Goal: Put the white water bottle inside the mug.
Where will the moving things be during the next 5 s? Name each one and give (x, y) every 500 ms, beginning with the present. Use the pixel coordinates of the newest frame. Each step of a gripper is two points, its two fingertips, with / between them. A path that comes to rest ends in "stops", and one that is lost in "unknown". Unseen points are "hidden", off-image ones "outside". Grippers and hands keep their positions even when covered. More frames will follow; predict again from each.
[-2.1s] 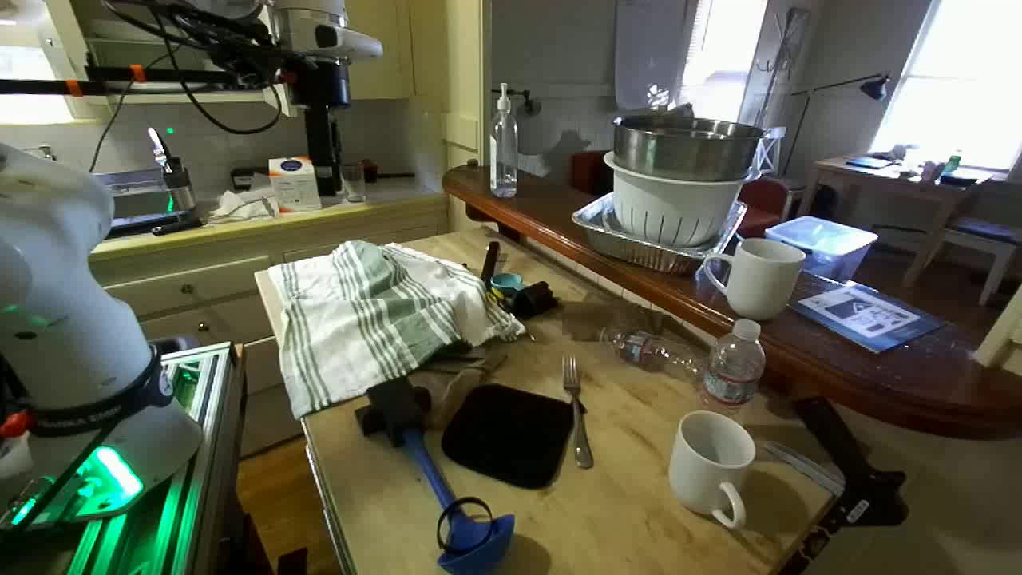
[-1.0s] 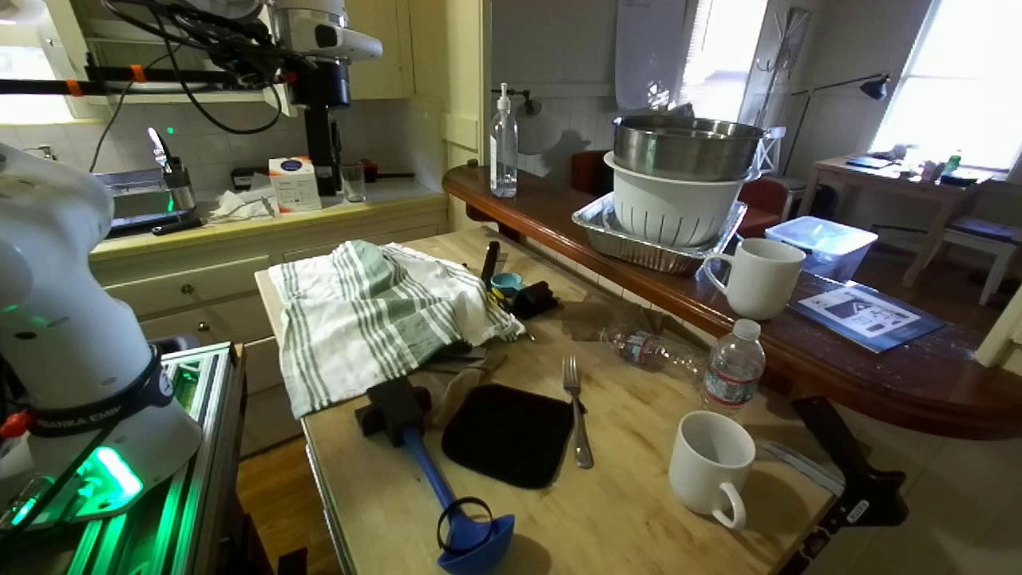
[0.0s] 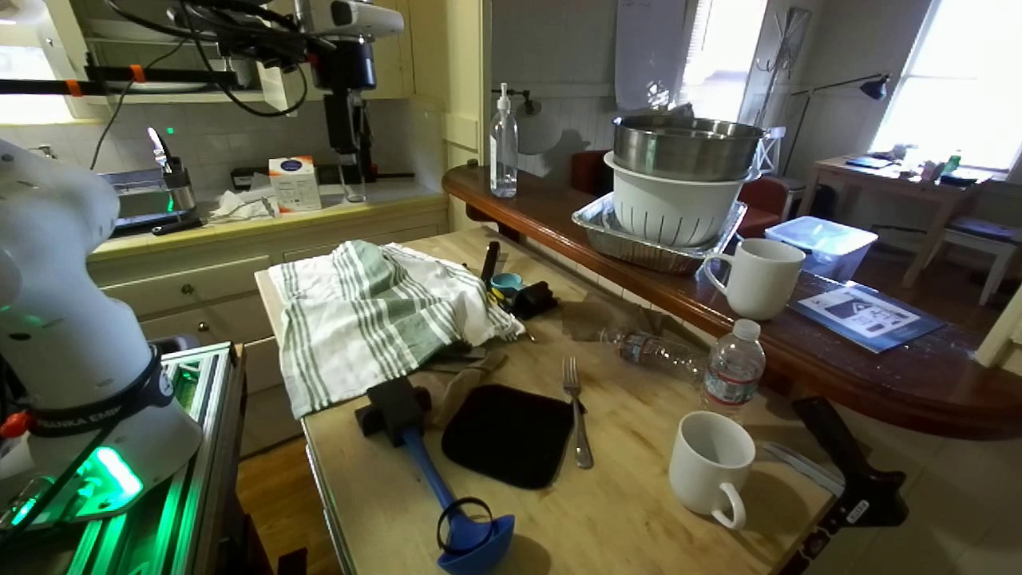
gripper: (356, 185)/(367, 178) (445, 150)/(452, 137) (554, 128)/(543, 117) (563, 125)/(550, 116) (572, 141)/(559, 126) (641, 173)/(612, 148) (700, 228)/(660, 192) (718, 252)/(678, 211) (741, 264)/(693, 227) (761, 295)/(704, 262) (778, 331)/(717, 295)

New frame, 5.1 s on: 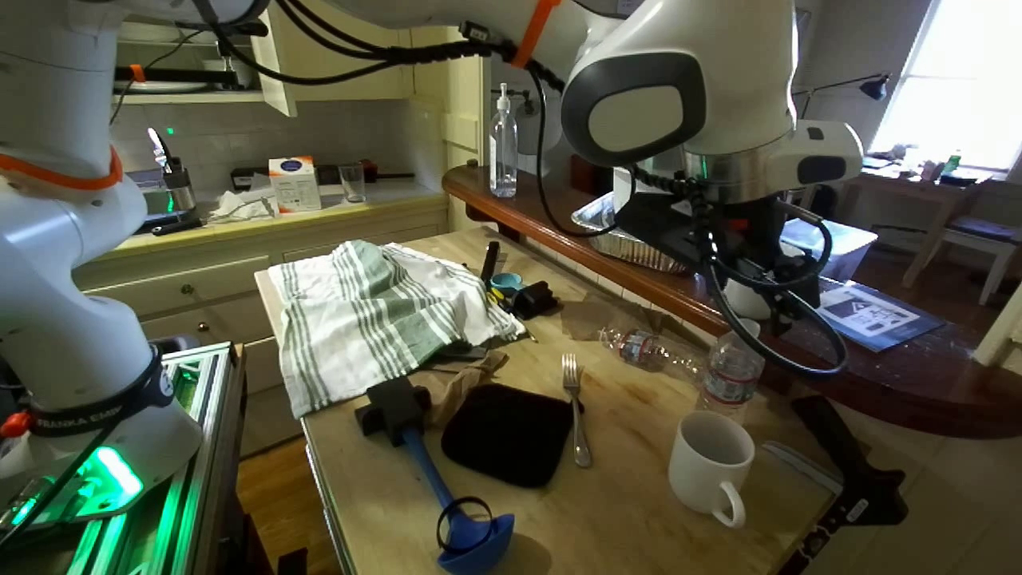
clear water bottle with white cap: (730, 380) (730, 380) (730, 380) (730, 380) (730, 380) (727, 378) (707, 372) (672, 364) (644, 352) (640, 323) (671, 287)
gripper: (778, 333)/(716, 298) (767, 339)/(714, 309) (760, 339)/(723, 318) (763, 341)/(726, 321) (754, 342)/(733, 331) (751, 338)/(731, 327) (736, 327)/(715, 317) (699, 310)/(678, 301) (663, 305)/(643, 295) (658, 256)/(638, 248) (691, 213)/(668, 206)

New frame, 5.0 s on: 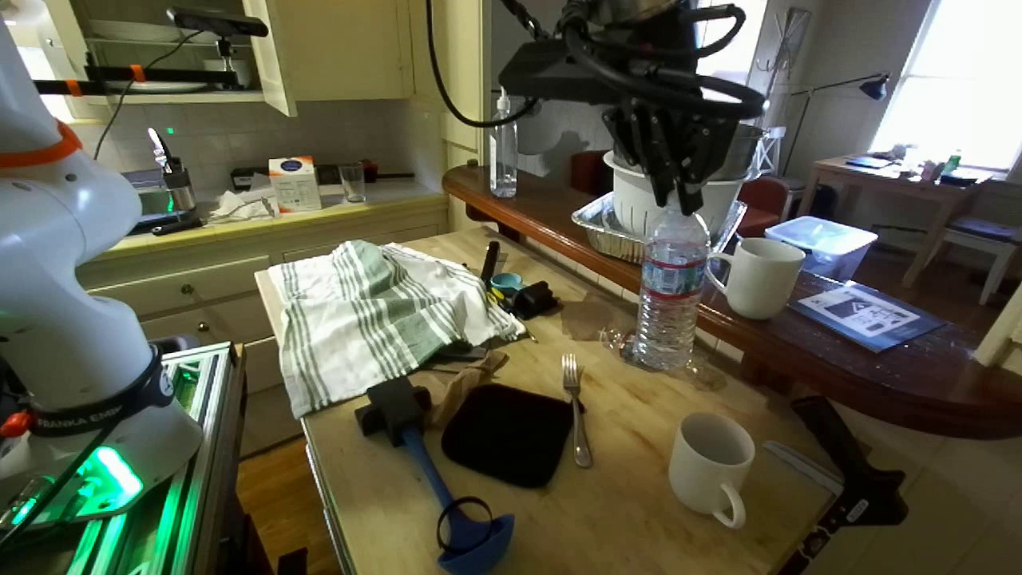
clear water bottle with white cap: (671, 287) (712, 298) (745, 329) (749, 356) (743, 369) (740, 379) (736, 390) (730, 403) (725, 415) (724, 420) (723, 426)
gripper: (691, 213)/(668, 206) (740, 227)/(716, 218) (779, 260)/(753, 248) (784, 289)/(758, 276) (778, 306)/(754, 292) (779, 311)/(755, 296) (773, 324)/(750, 308) (764, 343)/(742, 327) (758, 356)/(736, 339) (770, 361)/(731, 332) (783, 342)/(714, 299)

